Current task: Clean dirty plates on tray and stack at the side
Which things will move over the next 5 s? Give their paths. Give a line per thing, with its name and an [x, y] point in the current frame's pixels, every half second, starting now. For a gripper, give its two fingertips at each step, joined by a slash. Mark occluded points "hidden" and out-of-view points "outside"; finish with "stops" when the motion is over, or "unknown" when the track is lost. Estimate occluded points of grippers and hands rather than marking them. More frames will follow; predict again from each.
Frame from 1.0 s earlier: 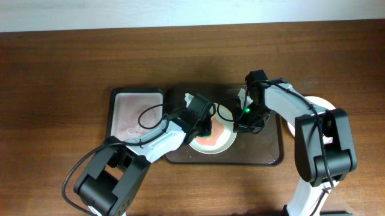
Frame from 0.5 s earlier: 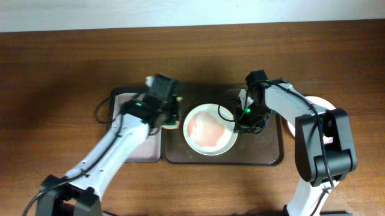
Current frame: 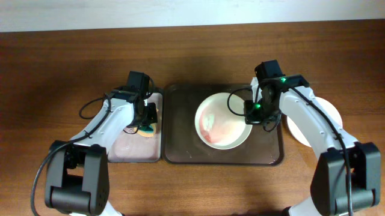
white plate: [223, 121] [231, 106] [239, 92] [291, 98] [313, 121] stops
robot's left gripper: [145, 119]/[145, 119] [144, 120]/[145, 120] [134, 115]/[153, 113] [108, 119]/[131, 112] [106, 119]/[130, 111] [103, 140]/[133, 131] [101, 144]/[133, 138] [97, 149]/[130, 144] stops
robot's right gripper: [250, 122]/[250, 122] [265, 106]/[265, 106] [264, 96]/[264, 96] [316, 113]/[316, 114] [337, 129]/[343, 136] [263, 126]/[287, 131] [276, 138]/[309, 138] [285, 149]/[321, 147] [284, 145]/[320, 143] [274, 126]/[306, 122] [265, 133]/[297, 127]

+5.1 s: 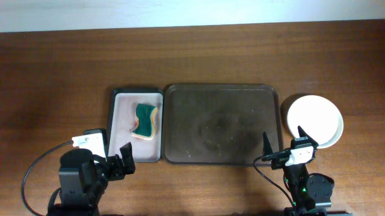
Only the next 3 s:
robot's left gripper: [97, 149]/[130, 145] [95, 153]/[129, 149] [101, 135]/[134, 136] [104, 137]/[136, 138] stops

